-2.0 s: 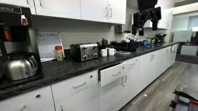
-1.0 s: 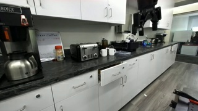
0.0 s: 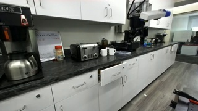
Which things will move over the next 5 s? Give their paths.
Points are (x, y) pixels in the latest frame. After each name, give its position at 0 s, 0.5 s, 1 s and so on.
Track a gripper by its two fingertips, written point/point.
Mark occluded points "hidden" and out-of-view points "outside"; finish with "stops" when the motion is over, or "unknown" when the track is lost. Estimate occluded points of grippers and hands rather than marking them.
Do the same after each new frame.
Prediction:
gripper: (141, 44)/(130, 48) (136, 51)/(126, 54) (129, 57)/(123, 60) (127, 58)/(122, 61) (125, 56)/(121, 60) (117, 57)/(116, 61) (110, 59)/(112, 64) (118, 57)/(121, 62) (118, 56)/(122, 61) (118, 56)/(122, 61) (118, 59)/(122, 64)

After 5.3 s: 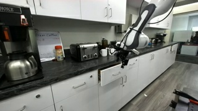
white-fronted wooden drawer: (113, 73) (113, 73) (113, 73) (113, 73) (113, 73) (113, 73) (113, 73) (113, 74) (113, 74) (115, 75) (118, 77)
gripper: (117, 62)/(122, 67) (115, 63)/(120, 68) (113, 65)/(118, 70) (112, 67)/(117, 72) (112, 67)/(118, 72) (111, 66)/(117, 71) (110, 65)/(116, 70) (110, 66)/(116, 72) (110, 69)/(115, 75) (113, 71)/(119, 75) (119, 72)/(127, 75)

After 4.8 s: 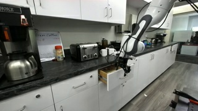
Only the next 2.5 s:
white-fronted wooden drawer: (117, 76) (119, 77) stops
gripper: (117, 72)/(124, 76) (123, 72)/(132, 75) (129, 72)/(139, 74) (125, 63)/(134, 66) (119, 51)/(124, 54) (118, 46)/(120, 49)

